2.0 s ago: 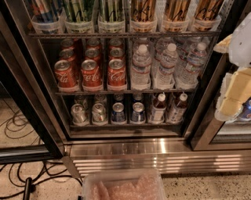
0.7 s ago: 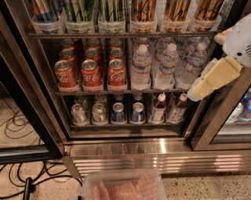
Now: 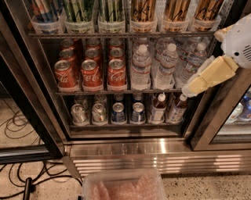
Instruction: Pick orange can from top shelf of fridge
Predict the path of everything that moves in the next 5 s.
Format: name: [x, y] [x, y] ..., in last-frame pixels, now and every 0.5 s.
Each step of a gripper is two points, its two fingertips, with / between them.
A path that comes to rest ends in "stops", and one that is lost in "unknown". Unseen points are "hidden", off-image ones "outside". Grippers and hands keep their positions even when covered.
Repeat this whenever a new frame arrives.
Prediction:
robot gripper: [186, 92]/[215, 34] [168, 81]/[212, 33] [153, 65]/[206, 29] [145, 50]/[202, 24] [147, 36]/[204, 18] [146, 35]/[204, 15] [149, 30]/[208, 8] [157, 26]/[201, 8] [159, 25]/[199, 8] [161, 24]/[197, 8] [161, 23]/[195, 8]

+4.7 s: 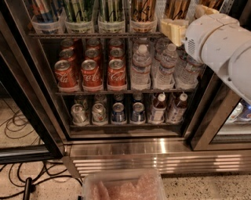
orange can: [176, 12] [176, 12] [176, 12] [176, 12] [176, 12] [176, 12] [176, 12] [176, 12] [176, 11] [176, 9] [176, 5]
robot gripper: [161, 24]/[196, 8] [160, 23]/[194, 8] [159, 22]/[192, 8] [162, 17]/[193, 5] [162, 11]/[192, 2] [161, 9]/[190, 1] [161, 8]/[187, 1] [161, 7]/[186, 1] [161, 6]/[186, 1] [161, 5]/[186, 0] outside

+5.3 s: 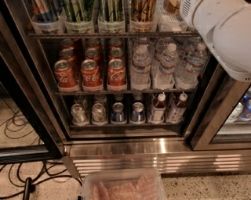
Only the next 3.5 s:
orange can: [177, 2] [195, 3] [201, 5] [200, 7] [199, 9] [177, 45] [155, 81] [146, 101]
robot gripper: outside outside outside outside outside outside [138, 80]/[161, 68] [129, 101]/[153, 84]

